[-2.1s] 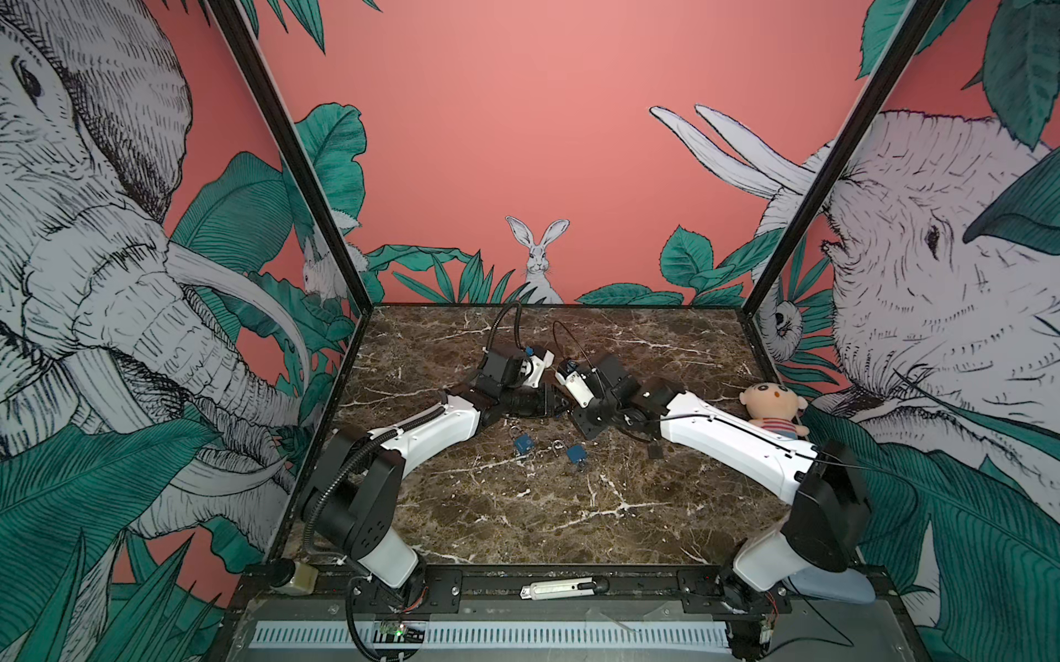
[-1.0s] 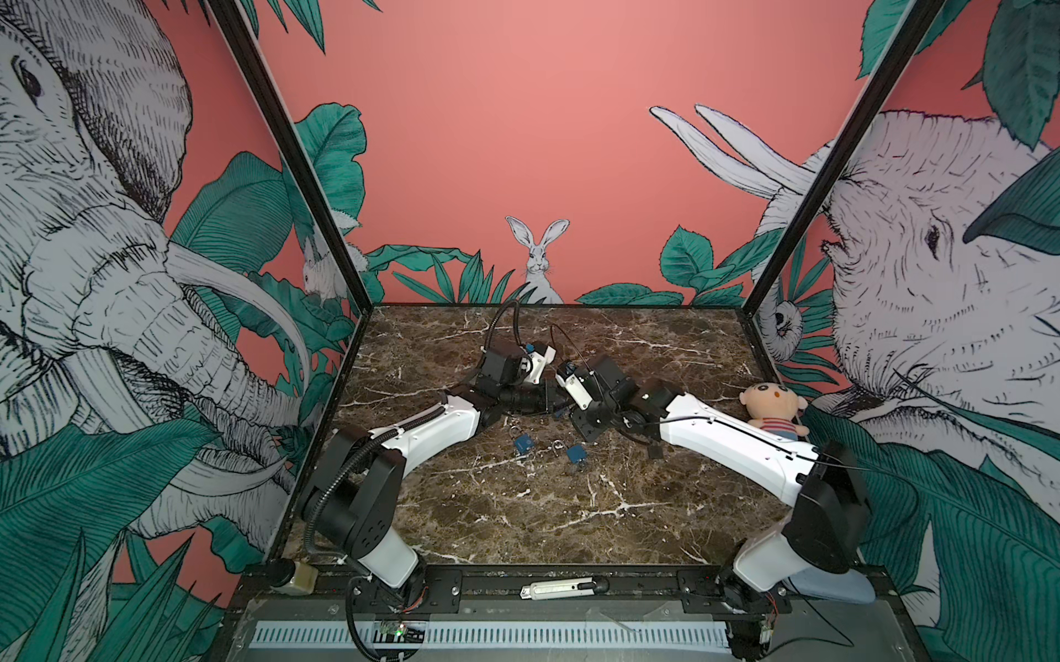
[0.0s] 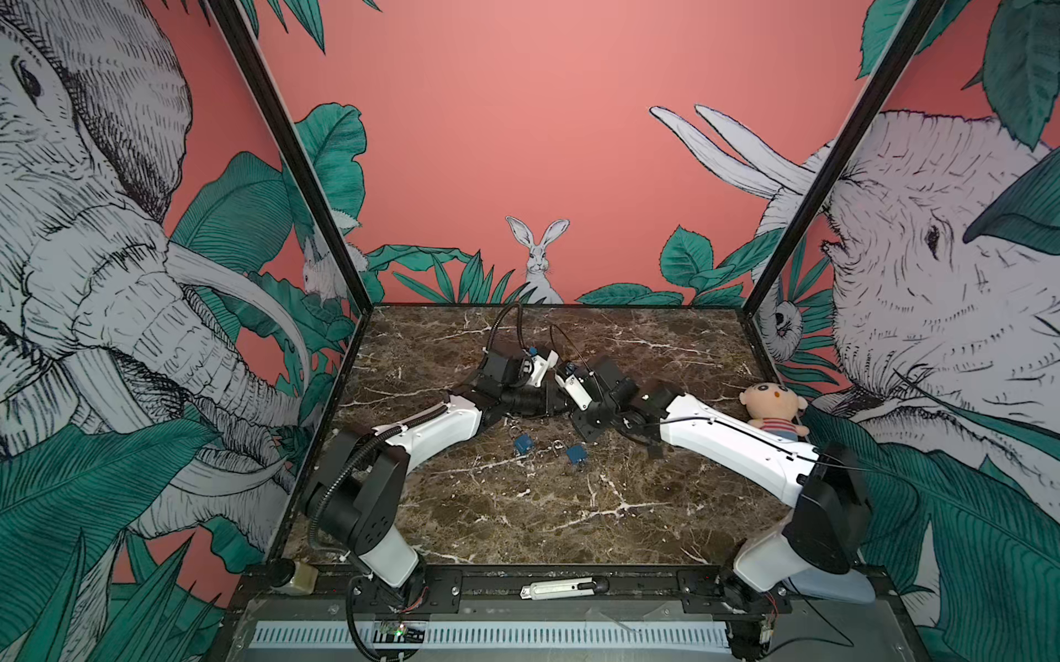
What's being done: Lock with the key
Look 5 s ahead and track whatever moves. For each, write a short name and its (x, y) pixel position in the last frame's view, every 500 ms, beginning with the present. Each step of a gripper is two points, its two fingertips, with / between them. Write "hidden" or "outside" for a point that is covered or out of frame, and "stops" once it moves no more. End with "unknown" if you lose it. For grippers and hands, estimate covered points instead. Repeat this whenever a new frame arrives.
black padlock: (568, 410) (573, 409) (576, 387) (576, 381) (577, 378) (578, 375) (578, 374) (579, 374) (577, 370) (567, 368) (566, 375)
robot's left gripper: (576, 406)/(577, 405) (573, 400)/(574, 399) (571, 375)/(571, 375) (571, 370)/(572, 369) (576, 364)/(576, 363) (577, 365)/(577, 364) (578, 363)/(578, 362) (579, 364)/(580, 364) (578, 364)/(579, 363) (545, 353)/(554, 350) (561, 365)/(567, 366)
robot's right gripper: (571, 419)/(579, 412) (579, 411)/(593, 404) (596, 399)/(605, 397) (581, 397)/(590, 392) (574, 392)/(584, 386) (575, 387)/(584, 381) (575, 385)/(582, 380) (576, 384)/(581, 381) (575, 386)/(577, 385) (584, 398)/(586, 396) (580, 407)/(581, 405)

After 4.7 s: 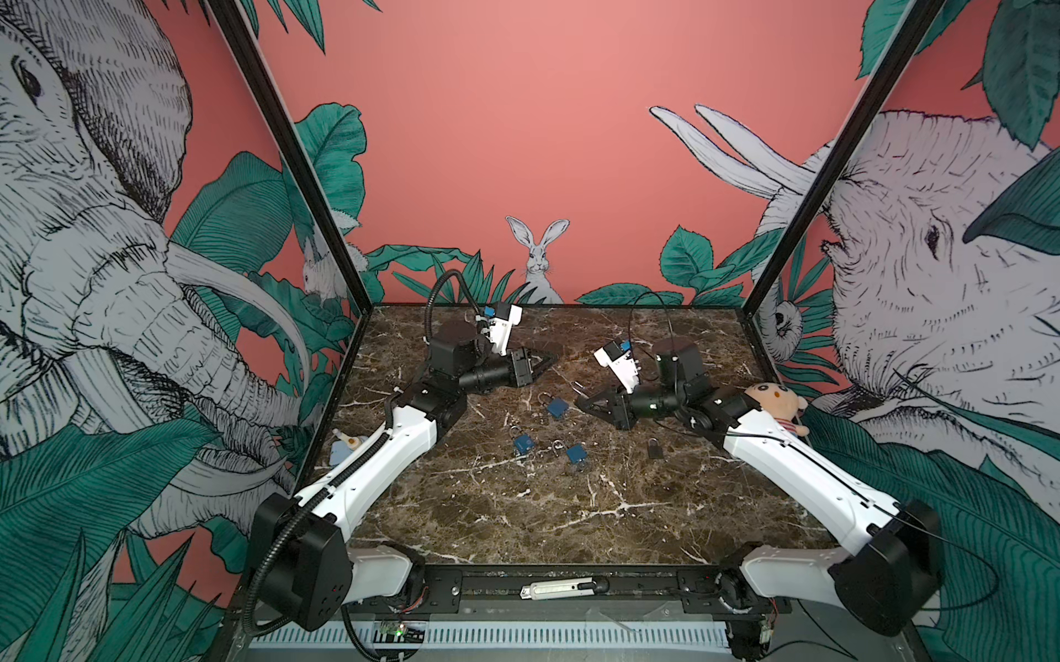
black padlock: (560, 369) (571, 381) stops
robot's left gripper: (550, 357)/(557, 356) (567, 372)/(573, 373) (569, 374)/(573, 375) (567, 372)/(573, 373) (571, 366)/(577, 367) (573, 370)/(577, 372) stops

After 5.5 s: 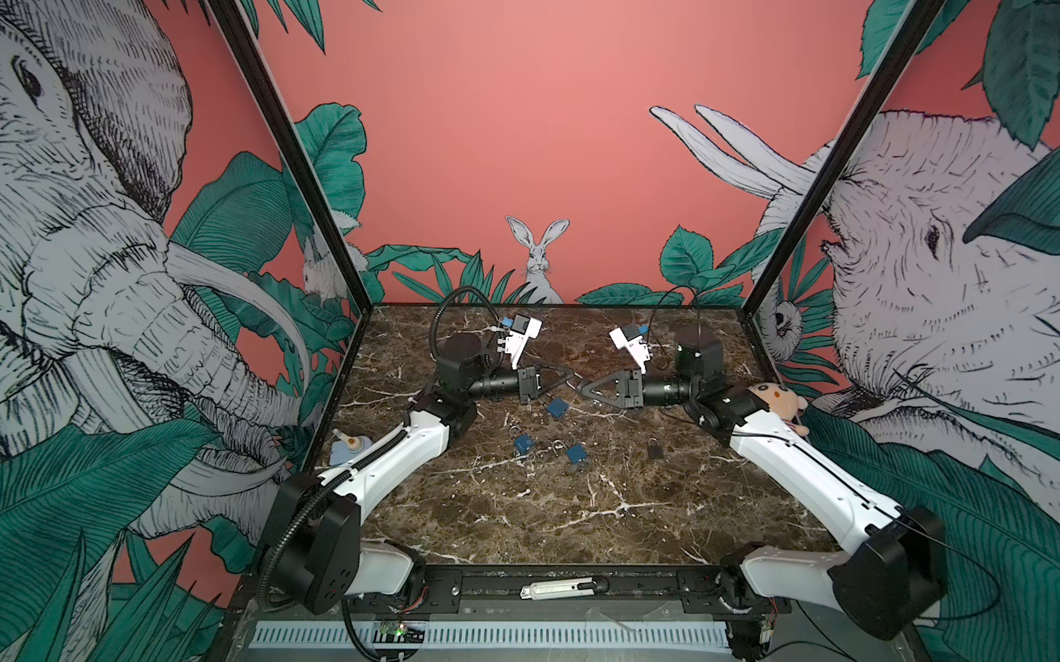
black padlock: (571, 379) (571, 380) (570, 381) (572, 381) (572, 379) (570, 376) (568, 376) (561, 374) (563, 373) (564, 371) (546, 358)
robot's left gripper: (573, 375)/(574, 375) (574, 381)/(574, 381) (572, 379)/(573, 379) (575, 379)/(576, 379) (572, 375)/(573, 375) (570, 372)/(573, 372) (571, 372)/(571, 372) (558, 366)/(558, 366) (558, 366)/(559, 366) (559, 362)/(559, 362) (541, 350)/(542, 350)

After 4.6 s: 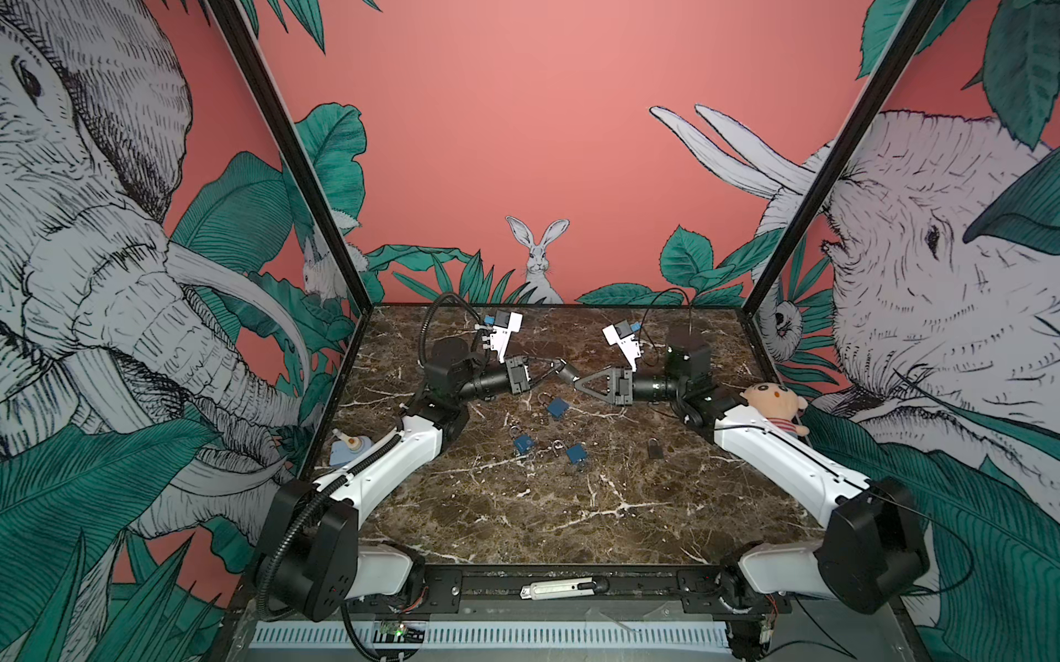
black padlock: (565, 371) (542, 354) (575, 387) (617, 411) (626, 409) stops
small silver key: (578, 382) (580, 382) (630, 370) (653, 368) (652, 371) (649, 371) (649, 371) hidden hidden hidden hidden
robot's left gripper: (558, 362)/(559, 362) (536, 347)/(537, 347) (576, 385)/(577, 385) (618, 401)/(619, 401) (627, 403)/(628, 403) (628, 404)/(631, 403) (610, 389)/(616, 387) (590, 364)/(596, 363) (556, 373)/(564, 374) stops
robot's right gripper: (575, 387)/(575, 387) (584, 393)/(584, 393) (634, 379)/(634, 379) (653, 379)/(653, 379) (653, 381)/(653, 381) (651, 380)/(651, 380) (653, 383)/(653, 383) (653, 405)/(653, 406) (642, 414)/(642, 414) (636, 410)/(636, 410) (632, 409)/(637, 410)

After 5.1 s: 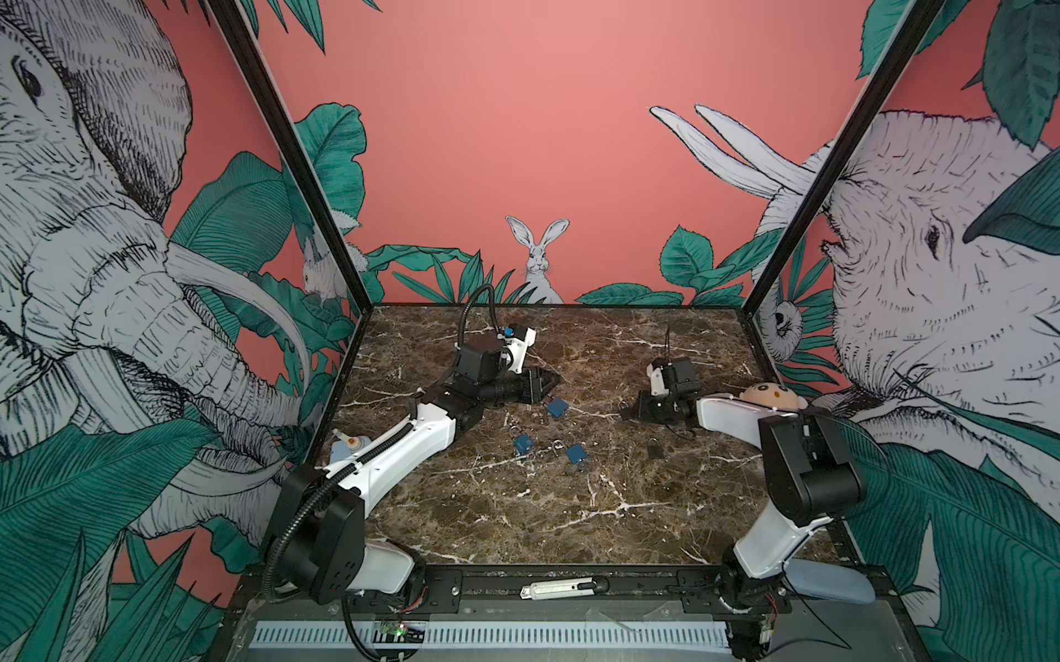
blue padlock: (575, 453) (575, 453) hidden hidden hidden hidden hidden hidden hidden (572, 420) (570, 417)
robot's left gripper: (551, 378)/(559, 378) (538, 381)/(547, 381) (519, 387)/(529, 386) (506, 387)/(517, 385) (491, 387)/(503, 385) (489, 391)/(501, 389) (489, 392)/(501, 390) (490, 392)/(501, 389) (504, 395)/(512, 393) (532, 402)/(540, 400) (546, 407)/(554, 405)
robot's right gripper: (632, 408)/(637, 409) (627, 400)/(635, 401) (602, 432)/(612, 429) (571, 451)/(587, 442) (569, 456)/(583, 448) (566, 458)/(580, 450) (567, 456)/(577, 450) (568, 456)/(578, 450) (570, 436)/(581, 431) (577, 428)/(588, 423) (573, 424)/(584, 419)

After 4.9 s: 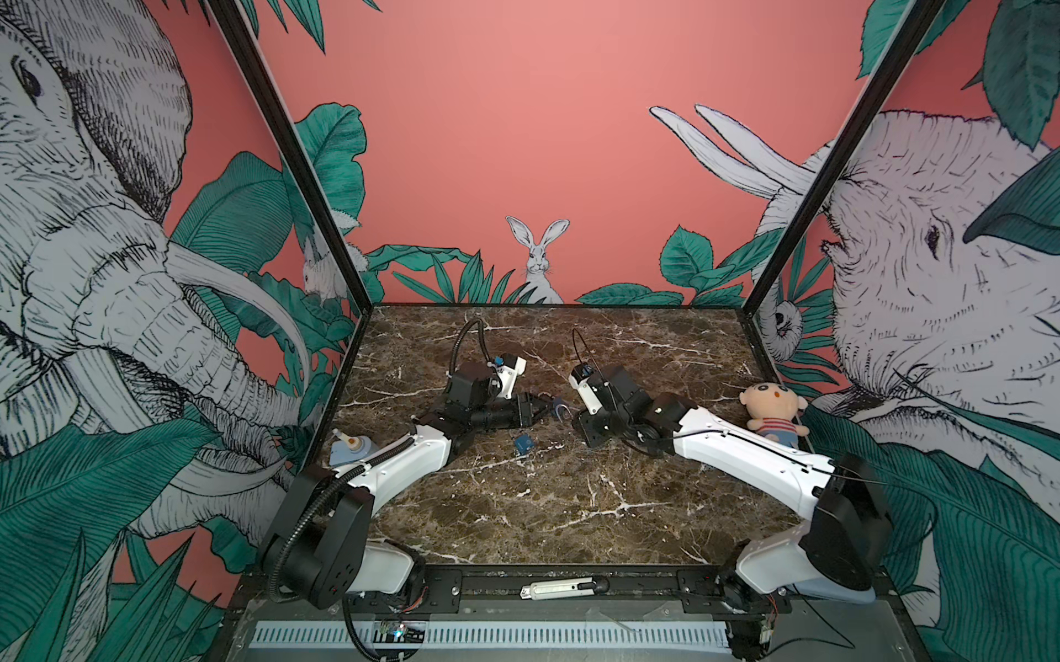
blue padlock: (570, 417) (570, 417) (570, 417) (570, 416) (567, 401) (563, 382) (560, 375) stops
robot's left gripper: (546, 408)/(553, 407) (550, 408)/(557, 406) (555, 410)/(561, 408) (560, 411)/(563, 410) (563, 401)/(564, 400) (554, 373)/(555, 373) (549, 366)/(550, 365) stops
robot's right gripper: (574, 424)/(585, 418) (572, 425)/(583, 420) (571, 423)/(582, 418) (571, 423)/(582, 418) (576, 418)/(594, 411) (611, 413)/(630, 409) (590, 403)/(603, 397) (572, 393)/(585, 382) (563, 384)/(573, 376) stops

